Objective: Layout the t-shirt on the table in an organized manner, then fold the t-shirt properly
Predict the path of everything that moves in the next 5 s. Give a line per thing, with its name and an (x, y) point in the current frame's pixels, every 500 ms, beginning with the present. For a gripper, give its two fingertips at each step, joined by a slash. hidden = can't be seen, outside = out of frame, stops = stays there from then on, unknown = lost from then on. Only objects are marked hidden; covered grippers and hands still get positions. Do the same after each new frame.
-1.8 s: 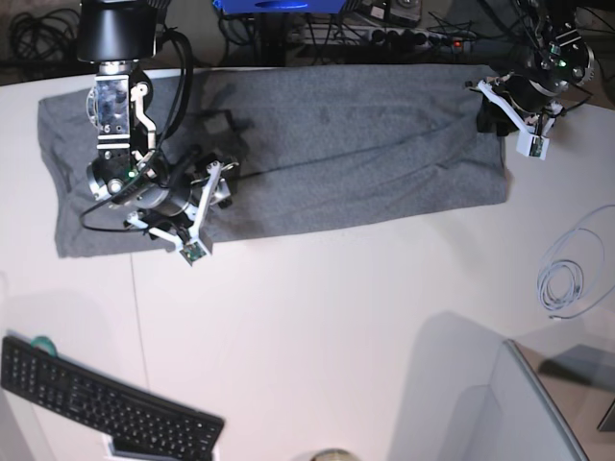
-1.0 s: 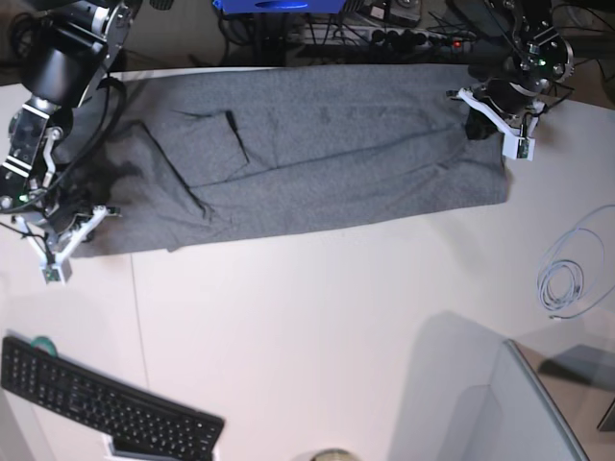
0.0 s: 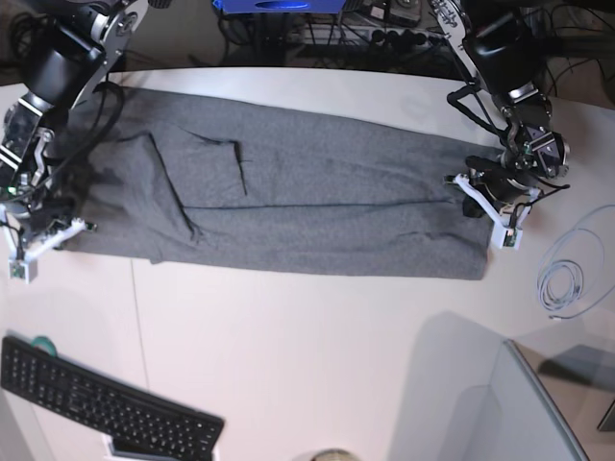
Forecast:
robot's left gripper: (469, 212)/(468, 212) (544, 189)/(544, 189) (583, 128)/(582, 128) (582, 130)/(581, 130) (581, 130)/(581, 130) (566, 132)/(566, 132) (567, 129)/(567, 129) (567, 131)/(567, 131) stops
robot's right gripper: (58, 246)/(56, 246) (169, 269)/(133, 279) (182, 272)/(148, 280) (164, 257)/(163, 258) (152, 238)/(150, 238) (156, 245)/(151, 246) (153, 268)/(125, 271) (167, 263)/(140, 265) (154, 258)/(153, 259) (148, 241)/(148, 241) (157, 179)/(156, 179)

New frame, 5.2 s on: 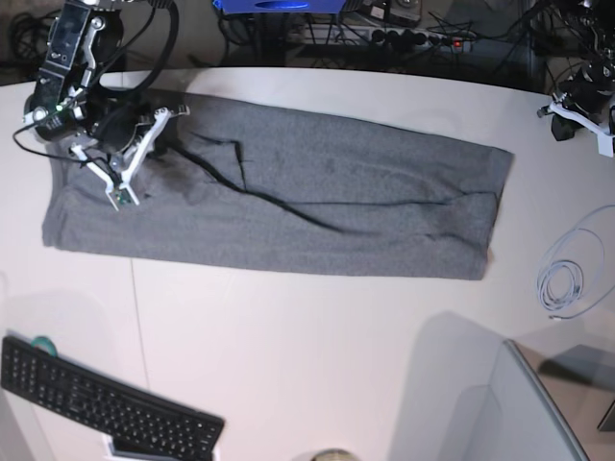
robot's left gripper: (557, 137)/(557, 137) (558, 145)/(558, 145) (560, 143)/(560, 143) (565, 150)/(565, 150) (583, 135)/(582, 135) (577, 117)/(577, 117) (560, 131)/(560, 131) stops
robot's right gripper: (161, 157)/(160, 158) (157, 140)/(156, 140) (167, 124)/(166, 125) (151, 121)/(128, 129) (348, 185)/(326, 211) (387, 190)/(368, 214) (375, 200)/(354, 221) (378, 198)/(358, 219) (365, 201)/(360, 207) (377, 193)/(377, 193) (378, 172)/(377, 172)

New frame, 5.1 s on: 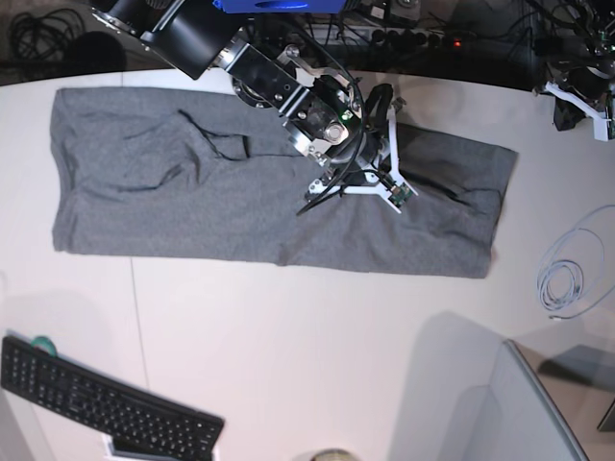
robot's left gripper: (560, 128)/(560, 128) (553, 188)/(553, 188) (457, 250)/(457, 249) (457, 202)/(457, 202) (488, 186)/(488, 186) (504, 170)/(503, 170) (522, 168)/(522, 168) (506, 171)/(505, 171) (548, 179)/(547, 179) (567, 156)/(567, 156) (564, 142)/(531, 152)
robot's right gripper: (378, 170)/(373, 174) (360, 170)/(341, 185) (281, 206)/(280, 206) (268, 205)/(268, 206) (268, 204)/(267, 205) (267, 205)/(266, 205) (113, 209)/(112, 209) (62, 191)/(62, 191) (47, 205)/(47, 205) (51, 196)/(50, 196) (51, 190)/(51, 189)

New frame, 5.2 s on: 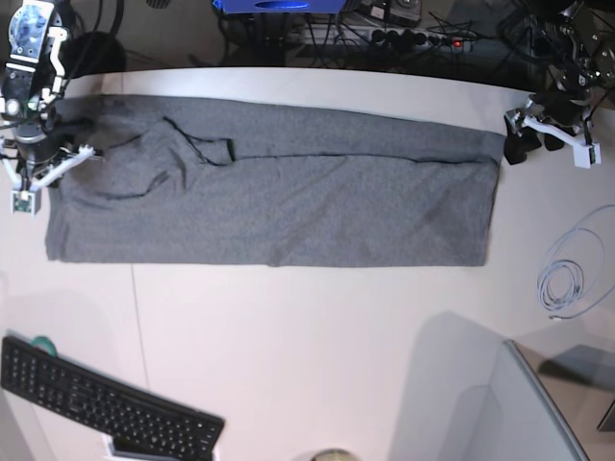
grey t-shirt: (265, 186) (265, 186) (265, 186) (278, 185) (296, 183) (299, 181) (274, 180) (256, 179) stops
robot's left gripper: (545, 151)/(510, 162) (545, 176)/(510, 186) (507, 182)/(474, 192) (503, 190)/(472, 200) (497, 186)/(495, 186) (521, 198)/(519, 198) (417, 206)/(416, 205) (316, 193)/(315, 191) (310, 200)/(308, 198) (300, 207)/(299, 206) (286, 202)/(259, 180)

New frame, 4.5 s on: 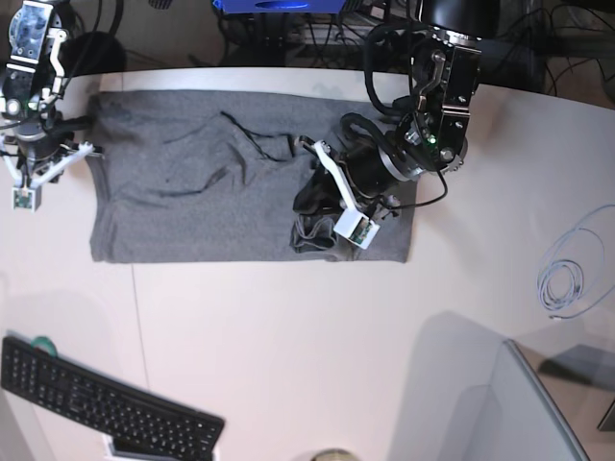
robot's left gripper: (300, 207)/(298, 206) (287, 203)/(258, 179) (318, 192)/(297, 173) (334, 135)/(334, 135) (426, 140)/(425, 140) (552, 112)/(552, 112) (549, 113)/(549, 113) (546, 106)/(545, 106) (546, 109)/(546, 109) (536, 110)/(535, 110) (407, 157)/(407, 157)
robot's right gripper: (53, 185)/(52, 185) (54, 185)/(53, 185) (53, 185)/(52, 185) (54, 190)/(53, 189) (91, 213)/(90, 213) (289, 154)/(260, 177) (306, 132)/(281, 154) (298, 139)/(297, 140) (311, 111)/(309, 113) (298, 116)/(296, 117) (296, 115)/(295, 116)

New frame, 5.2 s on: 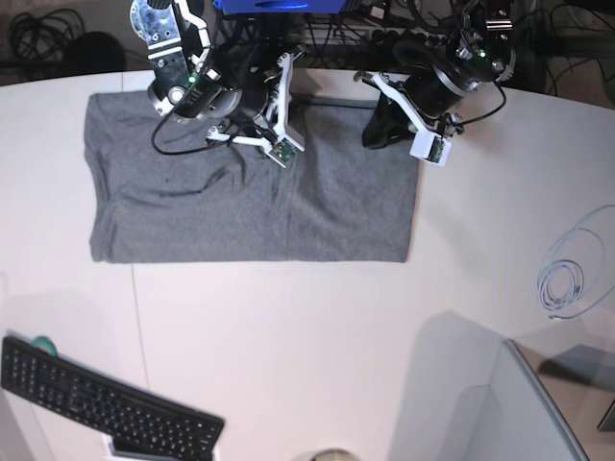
grey t-shirt: (253, 179) (250, 176) (248, 174) (247, 174) (247, 174) (247, 175) (245, 179) (244, 183) (247, 191) (250, 195) (250, 195)
robot's left gripper: (370, 143)/(370, 143) (405, 125)/(405, 125) (390, 155)/(389, 154) (401, 146)/(401, 146) (376, 164)/(376, 164) (391, 141)/(391, 141) (395, 142)/(394, 142) (349, 141)/(348, 141) (368, 180)/(368, 180) (450, 206)/(449, 206) (489, 202)/(489, 202)
robot's right gripper: (297, 114)/(295, 116) (271, 124)/(269, 125) (272, 114)/(270, 115) (273, 106)/(267, 111) (260, 155)/(251, 161) (305, 165)/(304, 166) (279, 179)/(279, 180) (111, 238)/(91, 238) (77, 200)/(43, 188) (100, 189)/(71, 173) (124, 202)/(98, 187)

